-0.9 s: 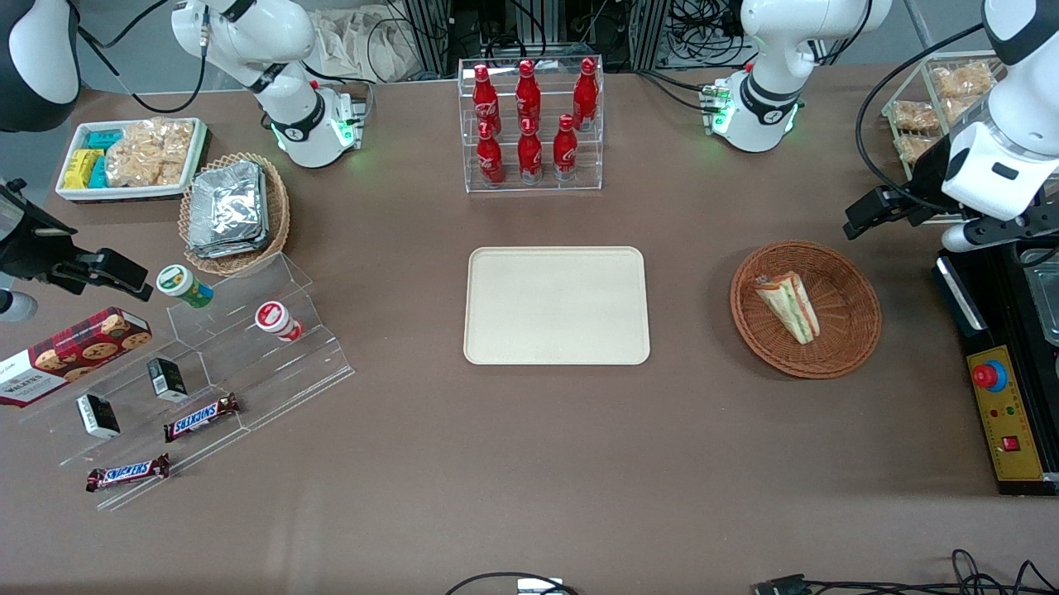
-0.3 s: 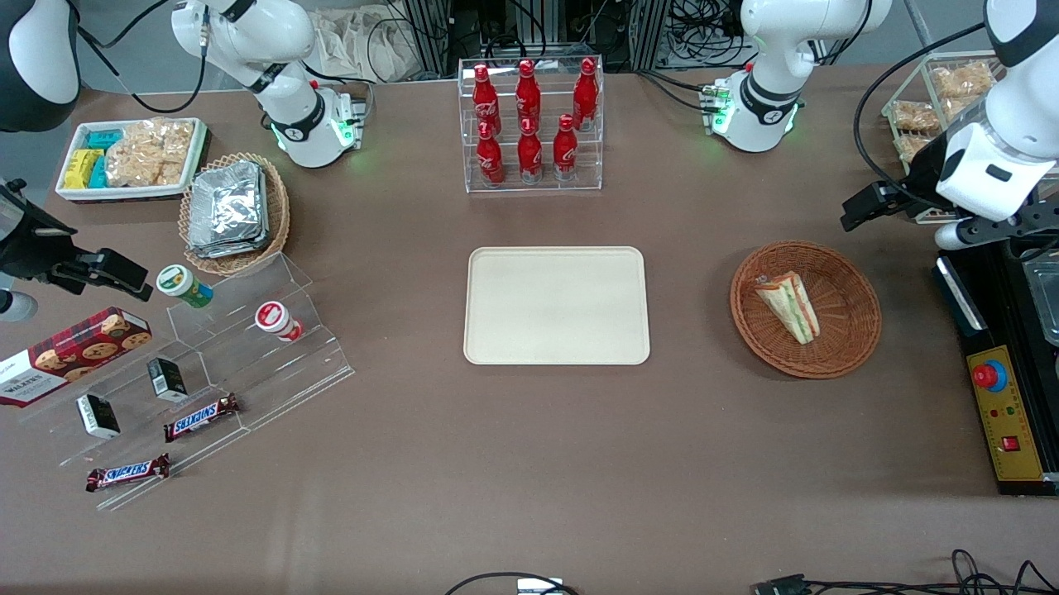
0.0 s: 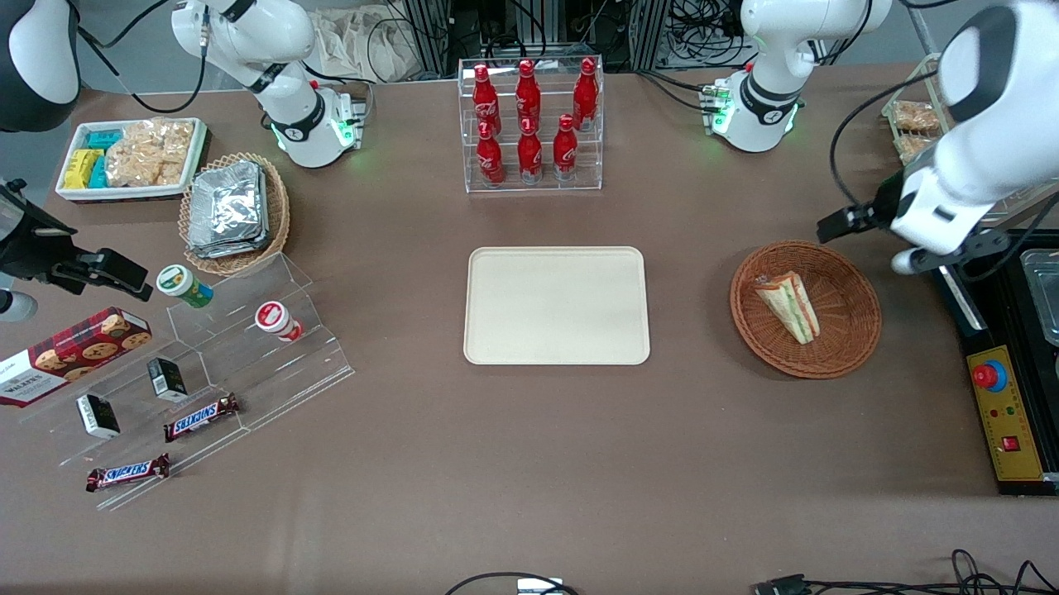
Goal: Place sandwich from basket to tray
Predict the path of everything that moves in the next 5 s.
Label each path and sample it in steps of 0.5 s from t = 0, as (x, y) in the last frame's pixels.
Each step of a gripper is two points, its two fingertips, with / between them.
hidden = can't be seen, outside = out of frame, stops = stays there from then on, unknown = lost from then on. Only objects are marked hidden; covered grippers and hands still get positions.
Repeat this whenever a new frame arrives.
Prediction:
wrapped triangular sandwich: (791, 306) (791, 306) (791, 306) (807, 299) (817, 286) (808, 250) (724, 243) (632, 280) (619, 311) (616, 314) (614, 317)
gripper: (821, 239)/(875, 225) (780, 291)/(821, 276) (766, 298)/(803, 284) (776, 297)/(793, 291) (834, 265)/(844, 262) (872, 210)/(884, 207) (692, 205)/(704, 204) (619, 244)/(630, 244) (607, 295)/(616, 295) (602, 300)/(618, 300) (648, 283)/(699, 274)

